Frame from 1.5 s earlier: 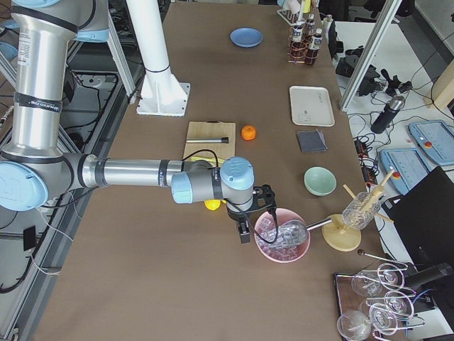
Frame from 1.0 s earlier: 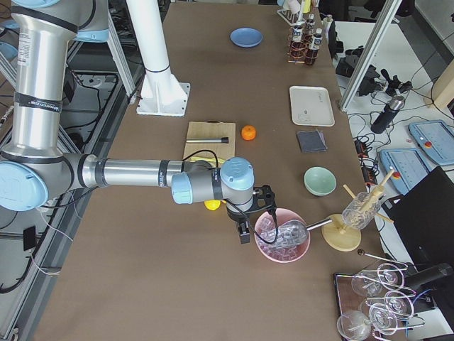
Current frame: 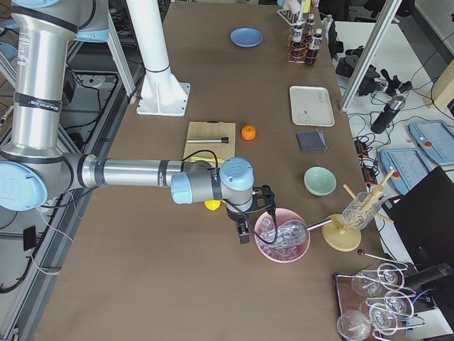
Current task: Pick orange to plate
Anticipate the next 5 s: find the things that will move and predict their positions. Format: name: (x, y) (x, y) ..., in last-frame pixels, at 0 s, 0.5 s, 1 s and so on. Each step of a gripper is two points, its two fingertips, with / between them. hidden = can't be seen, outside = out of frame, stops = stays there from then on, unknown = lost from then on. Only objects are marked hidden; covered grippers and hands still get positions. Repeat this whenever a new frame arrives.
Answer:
robot's left gripper: outside/(246, 2) outside/(246, 3) outside/(245, 3) outside/(245, 3) outside/(245, 6) (247, 0)/(245, 6) (246, 1)/(244, 7) (247, 11)/(245, 17) (246, 24)/(245, 29) (247, 28)/(246, 31) (247, 30)/(247, 33)

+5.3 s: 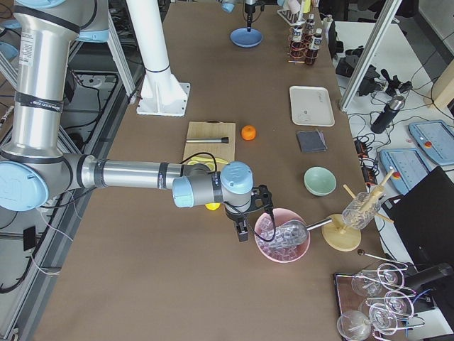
orange: (248, 133) (248, 133) (248, 133) (248, 133) (248, 133) (248, 133) (248, 133) (248, 133) (248, 133) (246, 124) (242, 108)
blue plate: (246, 37) (248, 37) (250, 38) (251, 44) (251, 58) (247, 72) (240, 82) (233, 93) (231, 98) stops
robot's left gripper: (247, 31)/(247, 33) (246, 33)/(246, 33) (246, 33)/(246, 33) (248, 35)/(248, 35) (245, 55)/(245, 55) (238, 75)/(238, 75) (227, 86)/(227, 86) (225, 86)/(226, 88) (225, 83)/(227, 87) (225, 82)/(228, 87) (231, 78)/(234, 82)
robot's right gripper: (235, 213)/(241, 236) (235, 211)/(242, 234) (242, 194)/(249, 216) (256, 148)/(260, 167) (255, 119)/(257, 134) (250, 113)/(252, 127) (247, 119)/(249, 133) (248, 123)/(250, 136) (248, 123)/(250, 136) (247, 127)/(249, 138) (249, 111)/(250, 121)

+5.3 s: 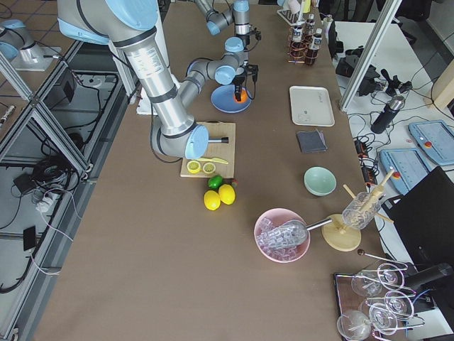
orange: (240, 96) (234, 97) (228, 97) hidden hidden hidden hidden hidden (228, 97) stops
robot's left gripper: (240, 68)/(242, 72) (244, 62)/(246, 66) (244, 62)/(245, 67) (244, 63)/(245, 68) (252, 49)/(254, 56) (261, 16)/(260, 24) outside/(252, 0) outside outside stops
robot's right gripper: (243, 93)/(242, 103) (230, 90)/(229, 99) (228, 92)/(227, 101) (228, 88)/(227, 99) (242, 94)/(242, 107) (252, 129)/(256, 145) (248, 174)/(254, 193) (236, 205)/(243, 227) (235, 208)/(241, 231) (234, 214)/(241, 237) (233, 217)/(240, 241)

